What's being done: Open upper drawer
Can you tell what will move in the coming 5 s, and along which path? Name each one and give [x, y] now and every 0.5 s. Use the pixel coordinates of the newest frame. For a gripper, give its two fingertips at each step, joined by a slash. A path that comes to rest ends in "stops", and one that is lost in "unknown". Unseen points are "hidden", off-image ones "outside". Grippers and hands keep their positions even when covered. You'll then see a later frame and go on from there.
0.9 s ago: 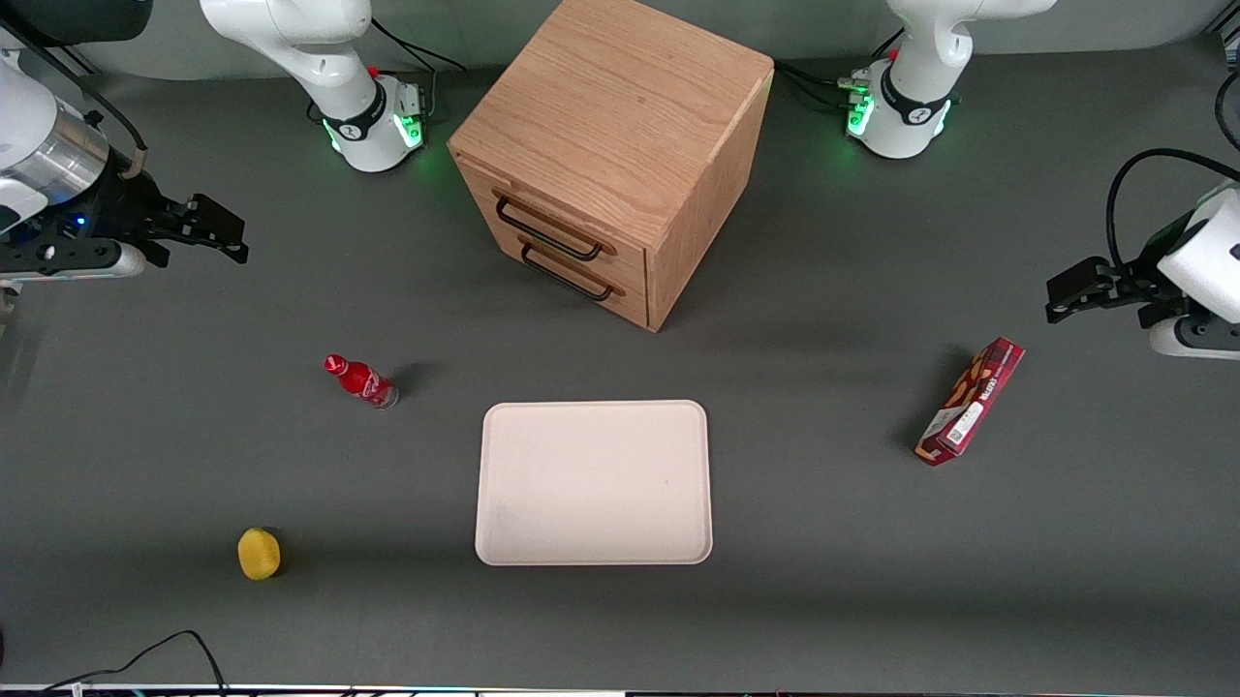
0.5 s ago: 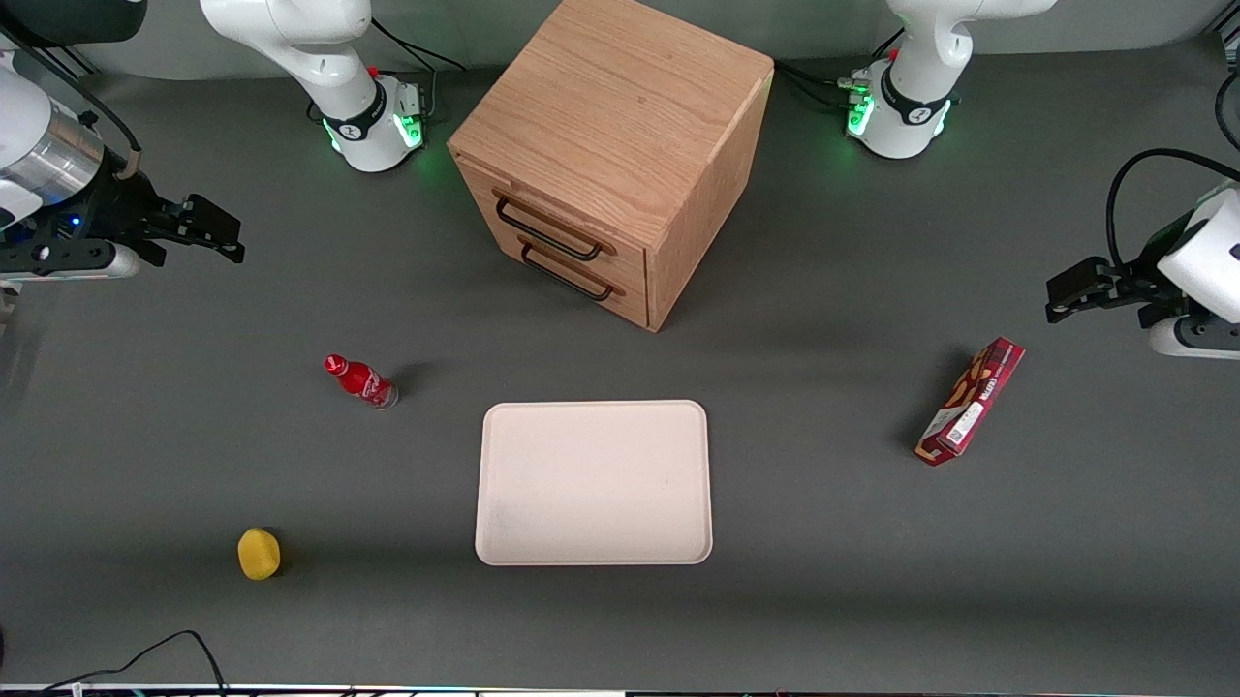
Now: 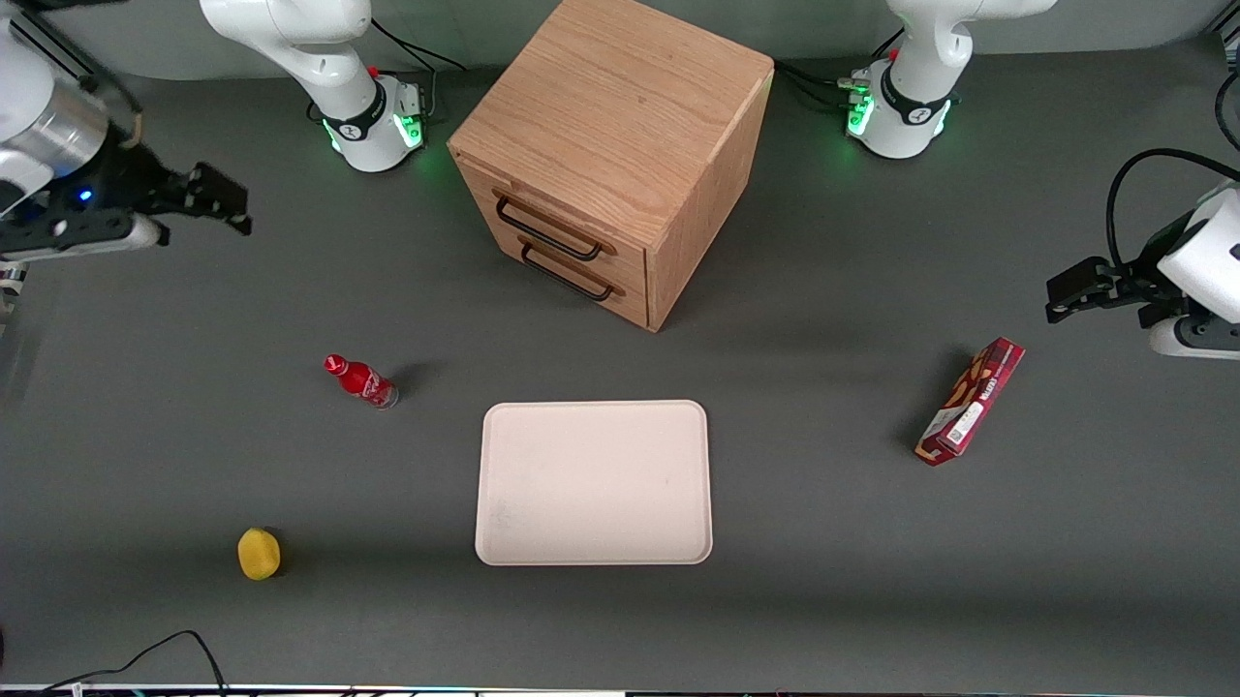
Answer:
wooden upper drawer with black handle: [593, 159] [593, 159] [593, 159] [593, 159] [593, 159] [593, 159] [593, 159] [593, 159] [591, 160] [582, 176] [566, 204]
gripper: [170, 241]/[246, 232] [312, 214]/[380, 181] [402, 268]/[437, 206] [477, 289]/[504, 230] [496, 291]/[522, 235] [514, 284]/[541, 231] [523, 279]/[550, 227] [524, 283]/[551, 232] [521, 287]/[548, 236] [511, 305]/[539, 254] [494, 341]/[524, 291]

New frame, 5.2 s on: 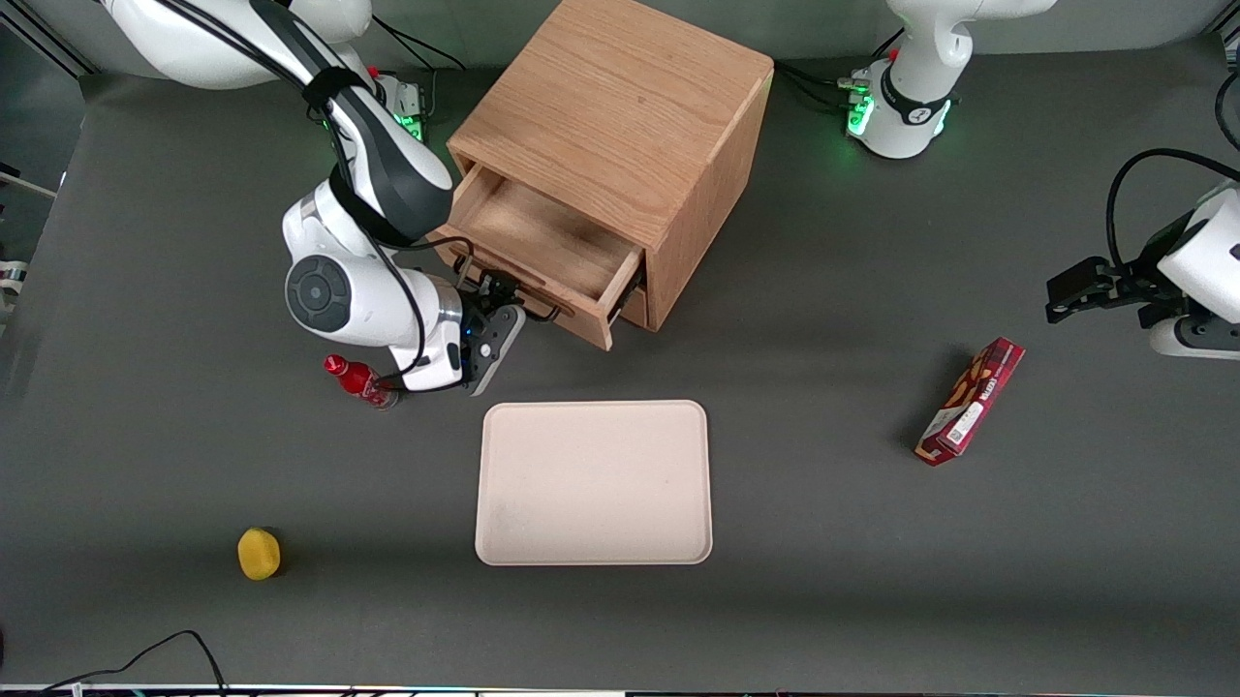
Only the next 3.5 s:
wooden upper drawer with black handle: [558, 217] [545, 237] [536, 250] [527, 264] [513, 287] stops
gripper: [488, 352]/[518, 303] [469, 373]/[500, 323] [455, 387]/[486, 337] [439, 400]/[469, 348] [414, 417]/[444, 364] [393, 419]/[424, 362] [342, 362]/[399, 314] [234, 275]/[311, 263]

